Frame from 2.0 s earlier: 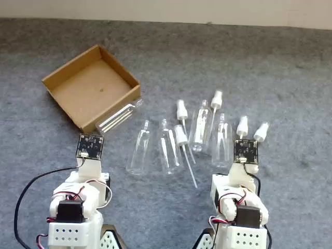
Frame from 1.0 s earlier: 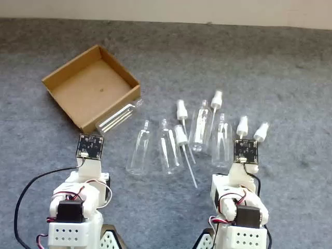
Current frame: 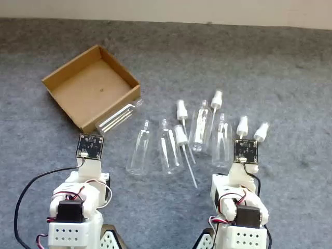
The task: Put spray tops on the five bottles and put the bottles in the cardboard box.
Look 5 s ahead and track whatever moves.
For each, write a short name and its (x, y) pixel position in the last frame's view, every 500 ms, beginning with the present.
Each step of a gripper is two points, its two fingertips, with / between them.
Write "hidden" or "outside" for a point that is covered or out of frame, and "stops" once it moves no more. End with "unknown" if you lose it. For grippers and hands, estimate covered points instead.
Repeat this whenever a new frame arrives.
clear plastic bottle: (139, 149) (139, 149) (139, 149) (139, 149) (139, 149) (139, 149) (139, 149) (139, 149) (139, 149) (137, 149) (128, 151)
left gripper: (98, 168)/(102, 169) (96, 158)/(100, 159) (96, 144)/(100, 144) (103, 144)/(108, 146) (111, 145)/(116, 148) (121, 144)/(132, 151) (137, 142)/(162, 154) (131, 137)/(158, 148) (132, 143)/(158, 153) (132, 142)/(153, 151) (121, 142)/(145, 152)

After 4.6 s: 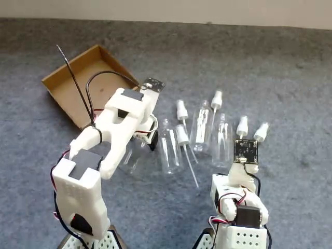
clear plastic bottle: (137, 149) (126, 151) (115, 153) (107, 153) (110, 142) (114, 132) (114, 130) (113, 134) (114, 134) stops
left gripper: (132, 142)/(153, 151) (118, 142)/(143, 153) (104, 143)/(134, 155) (93, 141)/(128, 154) (97, 133)/(131, 141) (101, 125)/(134, 128) (102, 124)/(135, 125) (100, 127)/(134, 128) (101, 127)/(135, 128) stops
right gripper: (224, 173)/(228, 173) (224, 173)/(228, 173) (224, 173)/(228, 173) (224, 173)/(228, 173) (223, 172)/(228, 172) (222, 171)/(227, 171) (233, 163)/(237, 163) (249, 152)/(253, 153) (260, 149)/(265, 150) (255, 138)/(274, 142) (252, 133)/(273, 144)

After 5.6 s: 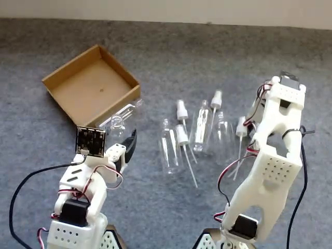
clear plastic bottle: (116, 135) (140, 148) (147, 146) (151, 140) (167, 148) (178, 156) stops
white spray top with tube: (256, 139) (262, 132) (262, 106) (238, 91) (229, 91) (218, 98) (207, 98) (201, 101) (195, 110) (182, 127) (183, 134)
left gripper: (104, 128)/(136, 129) (128, 136)/(158, 146) (137, 134)/(165, 144) (141, 129)/(170, 139) (159, 135)/(186, 150) (171, 143)/(196, 161) stops
right gripper: (254, 133)/(265, 137) (260, 123)/(270, 127) (258, 95)/(270, 97) (230, 82)/(246, 81) (219, 84)/(239, 81) (207, 91)/(229, 89) (195, 90)/(218, 88) (190, 95)/(212, 91) (184, 107)/(204, 103) (172, 127)/(191, 121) (173, 140)/(195, 131)

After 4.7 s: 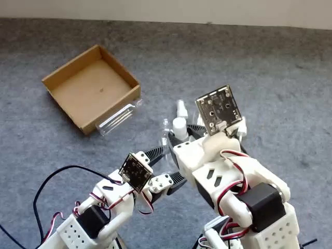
clear plastic bottle: (179, 157) (178, 155) (170, 151) (162, 147) (155, 143) (149, 135) (139, 127) (134, 114) (143, 95) (154, 94) (167, 100)
white spray top with tube: (180, 132) (184, 136) (175, 131) (165, 126) (156, 121) (151, 115) (142, 107) (135, 92) (146, 69) (149, 63) (162, 72)
left gripper: (173, 145)/(197, 164) (171, 143)/(195, 161) (162, 138)/(187, 154) (153, 133)/(180, 146) (144, 128)/(172, 139) (137, 117)/(169, 128) (126, 107)/(163, 116) (121, 93)/(158, 102) (131, 73)/(166, 84) (140, 74)/(173, 85) (153, 82)/(187, 92)
right gripper: (169, 132)/(188, 126) (175, 145)/(199, 135) (184, 141)/(201, 135) (193, 138)/(204, 134) (201, 134)/(206, 134) (196, 131)/(200, 131) (186, 129)/(189, 129) (170, 129)/(174, 129) (156, 128)/(159, 127) (152, 127)/(155, 126) (156, 128)/(159, 127)

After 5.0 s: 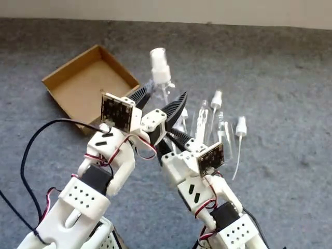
clear plastic bottle: (167, 100) (167, 105) (117, 74) (102, 62) (96, 55) (93, 52) (94, 52) (94, 53) (95, 53) stops
white spray top with tube: (162, 72) (149, 93) (98, 64) (86, 50) (83, 40) (82, 33) (83, 34) (85, 34) stops
left gripper: (153, 82)/(187, 92) (147, 91)/(184, 96) (95, 64)/(133, 63) (82, 53)/(115, 51) (78, 46)/(106, 45) (76, 43)/(101, 41) (77, 44)/(102, 42) (78, 44)/(103, 43) (78, 46)/(104, 45) (76, 49)/(108, 49) (73, 50)/(109, 50)
right gripper: (156, 128)/(159, 127) (164, 122)/(168, 121) (167, 123)/(170, 122) stops

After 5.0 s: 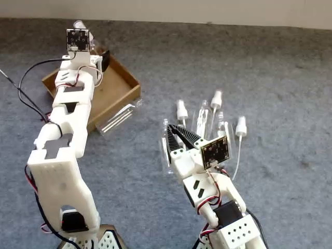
clear plastic bottle: (118, 118) (118, 118) (118, 118) (118, 118) (119, 118) (119, 118) (119, 118) (123, 125) stops
left gripper: (73, 50)/(109, 50) (60, 49)/(101, 50) (89, 105)/(123, 126) (101, 107)/(131, 131) (109, 109)/(135, 133) (111, 108)/(135, 132) (114, 108)/(136, 129) (116, 113)/(136, 137) (120, 115)/(132, 143) (121, 117)/(130, 143) (121, 118)/(129, 141)
right gripper: (168, 125)/(171, 125) (168, 125)/(171, 125) (181, 121)/(184, 120) stops

